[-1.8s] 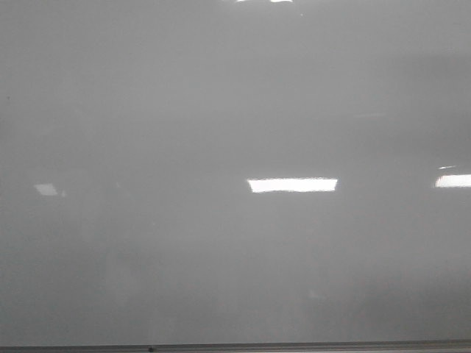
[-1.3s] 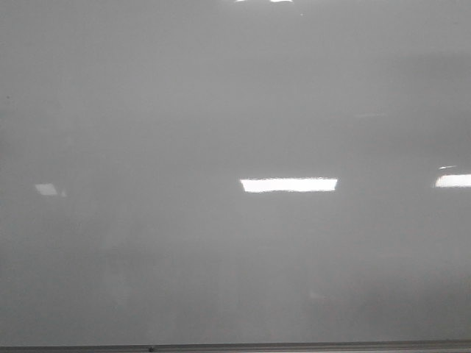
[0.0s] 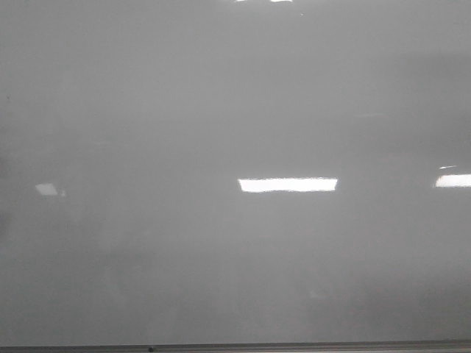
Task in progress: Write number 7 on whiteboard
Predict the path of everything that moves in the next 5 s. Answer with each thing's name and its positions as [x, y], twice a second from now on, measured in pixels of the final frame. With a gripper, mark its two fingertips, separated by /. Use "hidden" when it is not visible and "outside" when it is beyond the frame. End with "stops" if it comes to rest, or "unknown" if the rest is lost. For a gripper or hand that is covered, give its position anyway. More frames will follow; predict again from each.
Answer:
whiteboard marker with taped red piece: hidden hidden hidden [12, 8] [97, 69] [111, 87] [125, 104] [152, 109] [198, 93] [323, 48] [428, 9]
left gripper: outside outside outside [5, 66]/[17, 49] [72, 137]/[94, 114] [87, 153]/[110, 131] [101, 169]/[126, 147] [104, 165]/[129, 143] [86, 129]/[111, 105] outside outside
right gripper: outside outside outside outside outside outside outside [239, 93]/[200, 73] [277, 69]/[242, 49] outside outside

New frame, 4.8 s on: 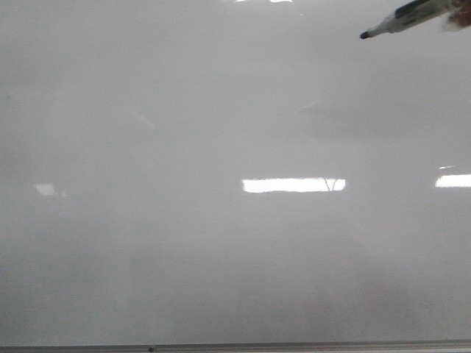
whiteboard marker with taped red piece: [436, 7] [416, 11] [354, 24] [368, 31] [390, 48] [389, 141] [384, 109] [366, 101] [363, 103] [344, 110] [202, 35]
left gripper: outside outside outside outside outside outside [19, 38]/[34, 15] [261, 138]/[287, 106] [316, 166]/[346, 131] [287, 156]/[317, 127] [146, 60]/[166, 40]
right gripper: outside [468, 21]/[459, 6] [390, 29]/[381, 13] [395, 42]/[388, 26] [412, 65]/[417, 49] [408, 162]/[416, 145] [454, 130]/[444, 94] [449, 130]/[432, 85] [453, 132]/[432, 86] [465, 140]/[428, 90] outside

